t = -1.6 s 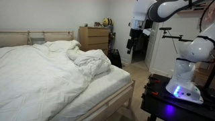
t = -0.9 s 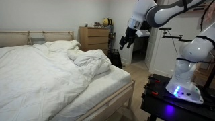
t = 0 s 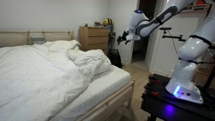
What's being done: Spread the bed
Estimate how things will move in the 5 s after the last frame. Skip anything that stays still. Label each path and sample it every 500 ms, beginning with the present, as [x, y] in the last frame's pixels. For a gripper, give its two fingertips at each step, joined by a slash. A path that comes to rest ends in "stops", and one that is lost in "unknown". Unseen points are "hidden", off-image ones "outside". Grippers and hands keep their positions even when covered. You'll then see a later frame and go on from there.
gripper: [125, 44]/[118, 45] [120, 44]/[114, 44] [115, 46]/[109, 45] [110, 50]/[105, 50] [109, 51]/[104, 51] [105, 49]/[99, 47] [104, 51]/[98, 49] [105, 57]/[99, 56] [106, 58]/[101, 57] [103, 60]/[97, 59] [101, 62]/[97, 62]

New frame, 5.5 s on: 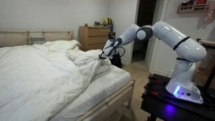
white duvet: [50, 76] [50, 76] [51, 76] [52, 76] [54, 77] [54, 77] [55, 77] stops
gripper: [101, 60]/[101, 60] [104, 56]/[104, 56] [109, 54]/[109, 54] [116, 53]/[116, 53] [124, 54]/[124, 54] [130, 56]/[129, 56] [132, 56]/[130, 57] [130, 54]/[123, 55] [127, 52]/[120, 54] [123, 51]/[117, 52] [127, 50]/[120, 51]

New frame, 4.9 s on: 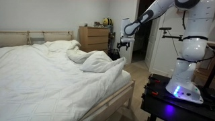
gripper: [126, 50]/[119, 51] [127, 48]/[120, 49] [118, 48]/[112, 48] [113, 54]/[107, 54] [113, 54]/[107, 54] [108, 58]/[103, 59] [107, 64]/[101, 67] [108, 69]/[103, 72] [106, 69]/[104, 70] [105, 68]/[105, 68] [108, 62]/[108, 62]

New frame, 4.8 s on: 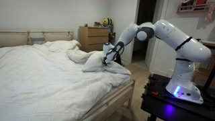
gripper: [106, 65]/[106, 65] [112, 57]/[112, 57] [118, 53]/[118, 53] [124, 54]/[124, 54] [130, 56]/[130, 56] [134, 58]/[134, 58] [136, 58]/[135, 58] [137, 54]/[132, 55] [129, 52]/[124, 53] [122, 54]/[118, 55] [119, 57]/[115, 58]

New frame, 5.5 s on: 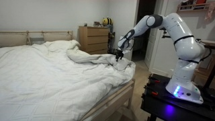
white duvet: [60, 78] [60, 78] [60, 78] [60, 78] [61, 78] [62, 77] [63, 77] [64, 77] [64, 77] [65, 78] [63, 79]
gripper: [121, 60]/[117, 61] [120, 62]/[118, 63] [119, 61]/[119, 61] [124, 54]/[124, 54] [131, 51]/[131, 51] [137, 52]/[137, 52] [141, 54]/[140, 54] [143, 54]/[143, 54] [149, 54]/[149, 54] [150, 54]/[150, 54] [156, 54]/[152, 53]

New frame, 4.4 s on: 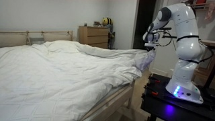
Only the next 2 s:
white duvet: [65, 77] [63, 78] [61, 79] stops
gripper: [150, 54]/[150, 54] [156, 54]/[152, 54] [157, 53]/[150, 53] [149, 51]/[143, 50] [141, 49]/[135, 49]

